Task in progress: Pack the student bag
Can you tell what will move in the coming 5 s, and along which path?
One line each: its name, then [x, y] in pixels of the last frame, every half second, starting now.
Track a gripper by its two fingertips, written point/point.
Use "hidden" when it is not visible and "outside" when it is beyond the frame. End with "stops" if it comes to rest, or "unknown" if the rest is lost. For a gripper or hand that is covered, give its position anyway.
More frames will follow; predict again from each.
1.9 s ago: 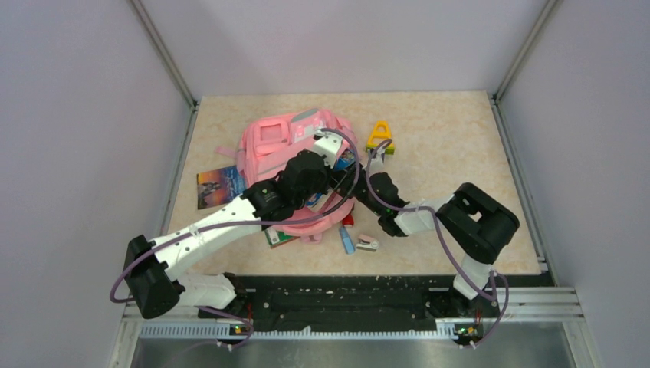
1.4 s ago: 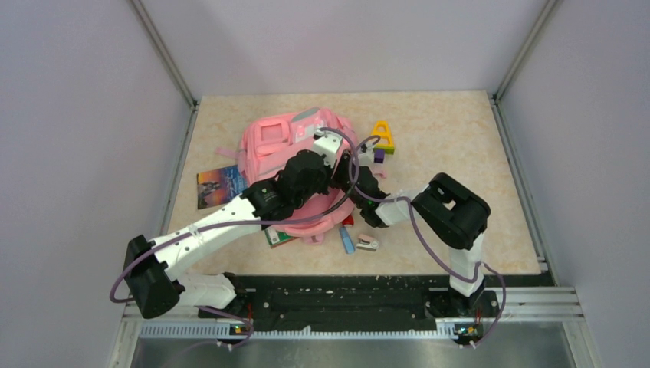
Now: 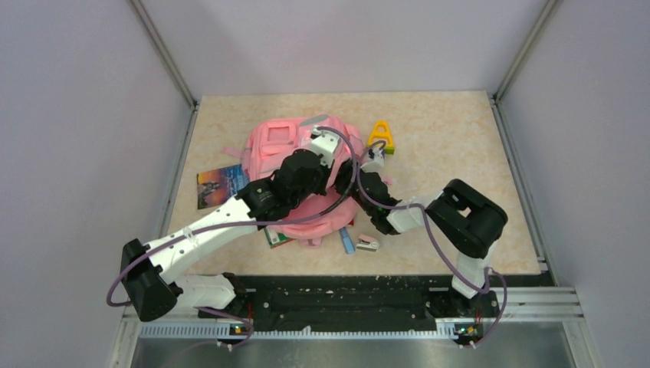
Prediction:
pink backpack: [303, 177] [302, 174] [309, 168] [321, 160] [334, 152] stops
blue book with sunset cover: [223, 186] [223, 186] [224, 185] [225, 184] [226, 183] [226, 183] [226, 183] [226, 183] [225, 182] [224, 181] [233, 198]
yellow triangular toy: [381, 138] [381, 138] [386, 139] [394, 139] [402, 140] [404, 141] [407, 143] stops
robot's left gripper: [326, 169]/[326, 169] [318, 162]/[318, 162] [316, 160]/[316, 160] [317, 142]/[317, 142] [341, 127]/[341, 127] [296, 155]/[323, 160] [236, 188]/[264, 182] [239, 193]/[267, 188] [248, 193]/[269, 192] [257, 192]/[259, 192] [243, 183]/[243, 183]
robot's right gripper: [320, 169]/[330, 174] [338, 183]/[357, 186] [334, 186]/[352, 188] [351, 176]/[351, 176] [372, 171]/[372, 171] [371, 175]/[371, 175] [368, 180]/[368, 180] stops

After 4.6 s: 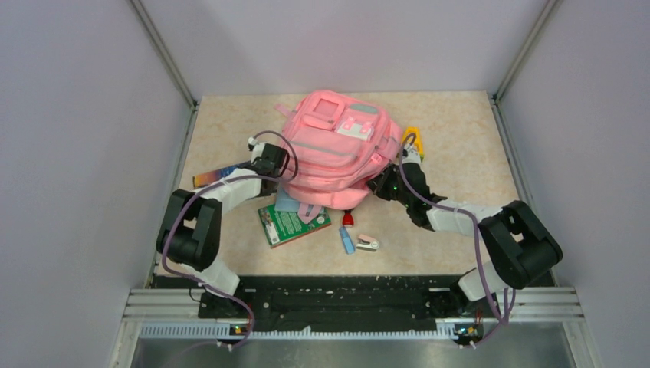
blue book with sunset cover: [223, 181] [236, 204] [249, 228] [255, 231] [262, 234] [265, 235] [264, 235] [263, 236] [285, 213] [343, 164] [392, 154]
robot's left gripper: [256, 192]/[256, 192] [235, 176]/[235, 176] [246, 176]/[246, 176] [263, 191]/[279, 190] [245, 208]/[268, 199] [249, 221]/[268, 209] [250, 219]/[270, 207] [249, 218]/[268, 207] [258, 188]/[279, 187] [293, 172]/[312, 183] [321, 166]/[338, 186]
robot's right gripper: [367, 182]/[367, 182] [365, 184]/[369, 185] [368, 181]/[392, 179] [322, 210]/[334, 194] [301, 216]/[317, 208] [293, 246]/[309, 245] [280, 246]/[294, 246] [282, 245]/[284, 245] [296, 231]/[299, 230] [375, 162]/[380, 160] [434, 148]/[439, 149]

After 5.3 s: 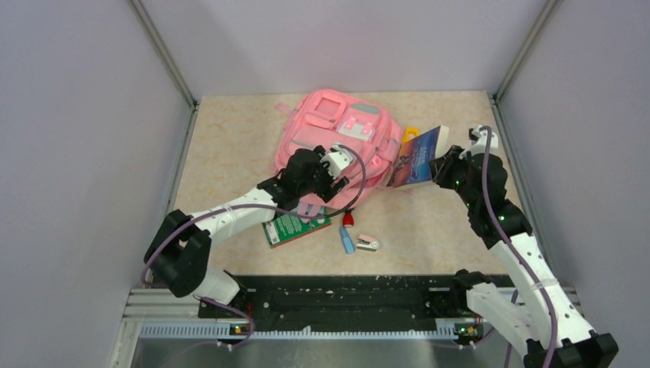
pink backpack: [336, 149] [336, 148] [335, 152] [323, 160] [321, 170] [319, 169] [317, 169] [317, 168] [316, 169] [314, 171] [313, 174]
blue book with sunset cover: [416, 159] [407, 174] [385, 180] [356, 177] [342, 181] [348, 173] [354, 166] [359, 158] [361, 161] [360, 172] [359, 181]
blue paperback: hidden hidden [343, 149] [322, 152] hidden hidden hidden hidden hidden hidden hidden
robot's left gripper: [323, 166]/[338, 184] [330, 167]/[330, 167] [323, 123]/[323, 123] [322, 136]/[322, 136] [317, 156]/[317, 156] [321, 154]/[321, 154] [323, 155]/[323, 155] [323, 154]/[323, 154] [324, 154]/[324, 154] [330, 166]/[330, 166] [333, 177]/[333, 177]
robot's right gripper: [433, 161]/[438, 161] [429, 176]/[433, 176] [407, 183]/[409, 182] [384, 174]/[386, 174] [367, 174]/[369, 176] [383, 162]/[384, 164] [385, 157]/[385, 159] [391, 150]/[391, 153] [388, 144]/[388, 147] [389, 189]/[391, 191] [370, 207]/[379, 211]

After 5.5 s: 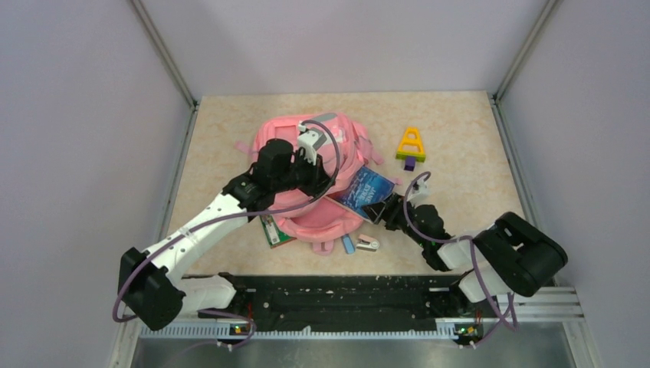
pink backpack: [312, 176] [312, 179] [319, 179] [324, 183] [323, 180] [322, 178] [322, 174] [321, 172] [317, 173] stops
blue book with sunset cover: [359, 189] [359, 193] [361, 191] [363, 195] [360, 189] [356, 184] [351, 173] [339, 165] [329, 165] stops
robot's left gripper: [334, 181]/[334, 181] [334, 182]/[334, 182] [327, 177]/[327, 177] [327, 175]/[327, 175] [326, 174]/[326, 174] [325, 168]/[325, 168] [328, 157]/[328, 157] [329, 159]/[329, 159] [327, 160]/[327, 160] [321, 158]/[321, 158] [320, 157]/[320, 157]
robot's right gripper: [362, 205]/[375, 209] [363, 199]/[370, 203] [374, 194]/[377, 195] [377, 198]/[379, 200] [378, 195]/[379, 198] [367, 187]/[368, 189] [360, 170]/[361, 172] [336, 159]/[339, 162] [315, 154]/[328, 161] [332, 165]/[350, 168] [354, 193]/[376, 194]

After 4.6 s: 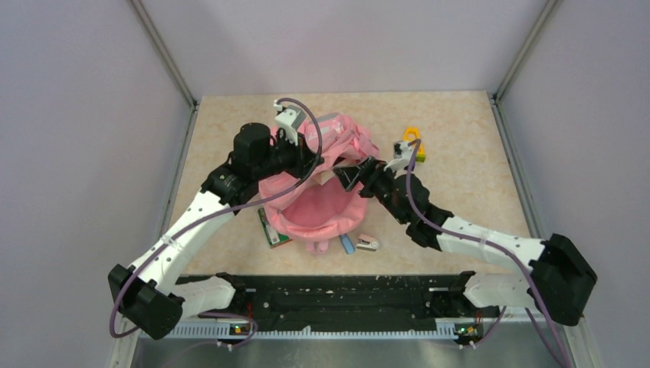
pink backpack: [317, 177] [317, 177] [302, 164] [289, 153] [284, 152] [279, 152] stops
blue book with sunset cover: [327, 166] [327, 166] [312, 154] [301, 145] hidden hidden hidden hidden hidden hidden hidden
green book: [295, 220] [295, 220] [295, 220] [295, 220] [295, 220] [294, 220] [294, 220] [294, 221] [299, 235] stops
red and black stamp: hidden hidden hidden [347, 217] [347, 217] [347, 217] [347, 217] [347, 217] hidden hidden [377, 220]
robot's left gripper: [321, 157]/[321, 157] [320, 157]/[320, 157] [300, 147]/[300, 147] [272, 139]/[272, 139] [255, 148]/[280, 145] [258, 214]/[279, 206] [259, 236]/[278, 223] [264, 233]/[280, 223] [271, 250]/[286, 240] [268, 252]/[284, 239] [268, 247]/[279, 239]
robot's right gripper: [335, 168]/[353, 170] [353, 196]/[374, 197] [340, 195]/[340, 195] [312, 179]/[322, 178] [323, 208]/[338, 201] [316, 219]/[330, 211] [311, 222]/[324, 214] [310, 223]/[323, 214] [317, 236]/[329, 226] [317, 242]/[333, 232] [312, 229]/[327, 222]

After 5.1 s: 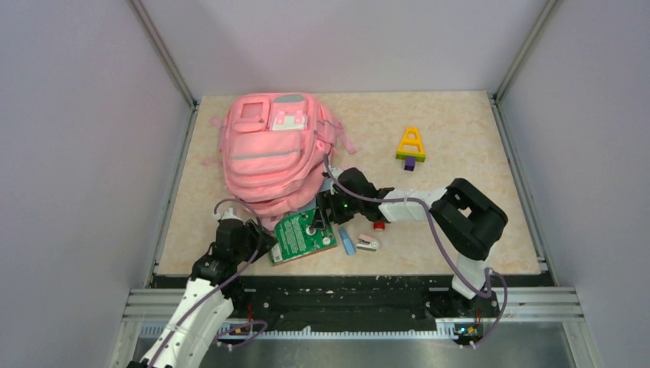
red and black stamp: [379, 220] hidden hidden hidden hidden [366, 202] [370, 203] [375, 204] hidden [398, 209] [408, 213]
robot's right gripper: [311, 227]/[326, 221] [323, 216]/[342, 209] [396, 219]/[420, 220] [399, 222]/[407, 223] [364, 207]/[372, 206] [355, 211]/[375, 205] [353, 209]/[373, 202] [326, 218]/[341, 211] [315, 224]/[325, 219] [363, 186]/[387, 184] [400, 211]/[420, 213]

